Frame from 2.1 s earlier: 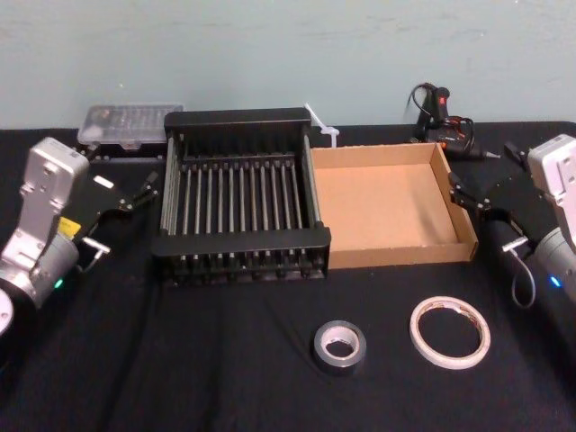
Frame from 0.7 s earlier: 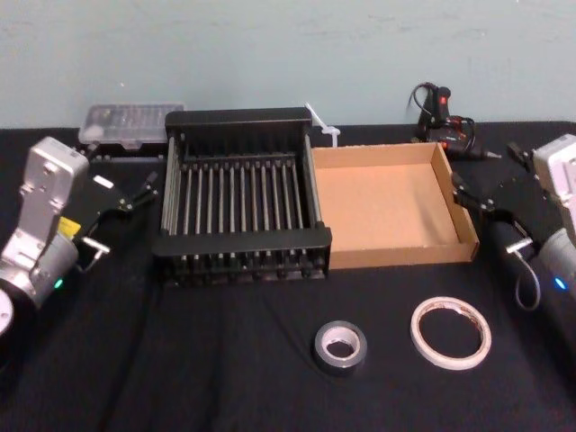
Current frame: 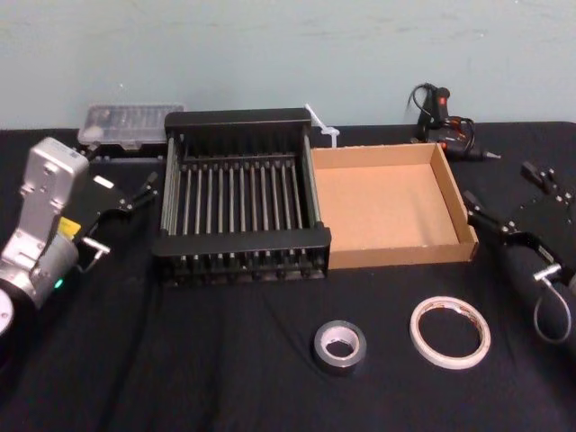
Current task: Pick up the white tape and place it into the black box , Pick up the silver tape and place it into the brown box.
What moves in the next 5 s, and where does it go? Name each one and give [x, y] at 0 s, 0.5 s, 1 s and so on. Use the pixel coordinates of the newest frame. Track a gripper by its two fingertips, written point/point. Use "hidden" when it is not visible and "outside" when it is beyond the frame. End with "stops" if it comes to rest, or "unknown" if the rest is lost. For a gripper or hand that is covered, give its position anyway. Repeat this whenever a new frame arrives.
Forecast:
robot's right gripper: [472, 195]/[526, 169] [476, 211]/[532, 183] [474, 250]/[525, 223] [470, 278]/[517, 248] [461, 300]/[506, 271] [452, 310]/[496, 282] [451, 315]/[494, 289] [452, 318]/[494, 292] [452, 318]/[495, 293] [454, 317]/[493, 294] [463, 311]/[483, 299]

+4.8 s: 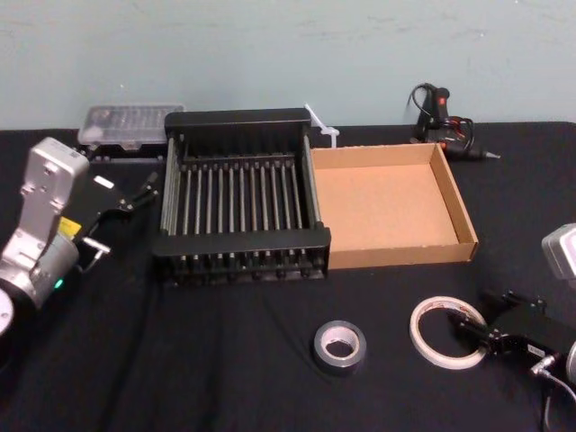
white tape roll: [451, 333] [450, 330] [449, 327] [448, 315] [445, 294] [437, 264] [425, 240] [409, 220] [390, 204] [369, 193] [347, 181]
robot's right gripper: [458, 314]/[487, 297] [471, 309]/[479, 304] [472, 305]/[476, 302] [471, 293]/[476, 291] [472, 271]/[476, 268] [462, 240]/[467, 238] [454, 216]/[459, 214] [432, 198]/[437, 196] [410, 180]/[415, 177] [390, 173]/[395, 171] [368, 160]/[373, 157]

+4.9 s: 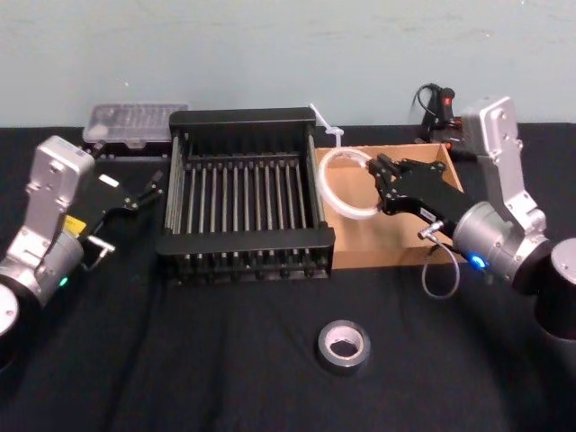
white tape roll: [350, 183] [329, 172] [309, 164] [289, 160] [274, 159] [269, 158] [271, 178] [271, 196] stops
robot's right gripper: [371, 162]/[376, 159] [349, 149]/[353, 146] [329, 140]/[333, 138] [310, 138]/[314, 135] [297, 135]/[301, 132] [290, 134]/[294, 131] [287, 136]/[296, 129] [277, 142]/[304, 121] [271, 147]/[311, 117] [286, 150]/[327, 121] [297, 164]/[340, 134]

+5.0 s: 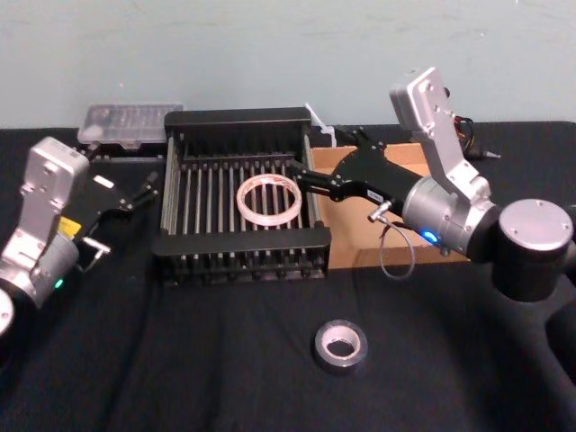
robot's right gripper: [297, 163]/[339, 133] [313, 193]/[355, 162] [325, 229]/[365, 195] [340, 262]/[378, 227] [348, 298]/[383, 258] [348, 321]/[382, 280] [345, 325]/[379, 284] [342, 326]/[375, 287] [338, 329]/[371, 289] [336, 334]/[368, 294] [336, 336]/[368, 296]

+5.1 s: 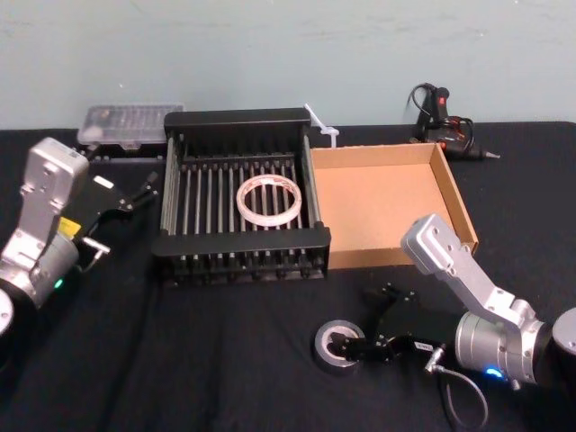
silver tape roll: [341, 347] [345, 341] [348, 336] [348, 336] [348, 333] [352, 323] [355, 303] [363, 282] [370, 259] [371, 245] [381, 216]
robot's right gripper: [336, 336]/[369, 296] [341, 329]/[363, 301] [350, 319]/[358, 310] [352, 318]/[358, 311] [353, 314]/[359, 307] [354, 304]/[360, 297] [357, 284]/[363, 277] [366, 261]/[372, 255] [377, 240]/[385, 235] [378, 228]/[385, 223] [391, 200]/[399, 196]

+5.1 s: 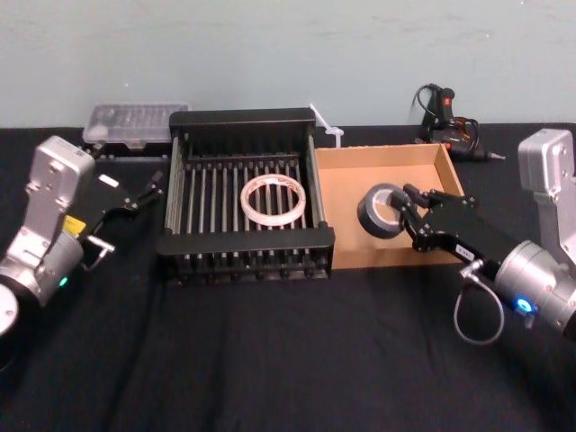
silver tape roll: [383, 211] [393, 195] [398, 182] [396, 184] [394, 186] [393, 194] [392, 209] stops
robot's right gripper: [395, 194]/[403, 190] [405, 181]/[412, 178] [413, 169]/[421, 166] [411, 171]/[419, 169] [409, 174]/[417, 172] [407, 174]/[418, 170] [396, 177]/[426, 166] [391, 178]/[434, 163] [392, 179]/[436, 162] [392, 191]/[438, 172] [397, 210]/[443, 188]

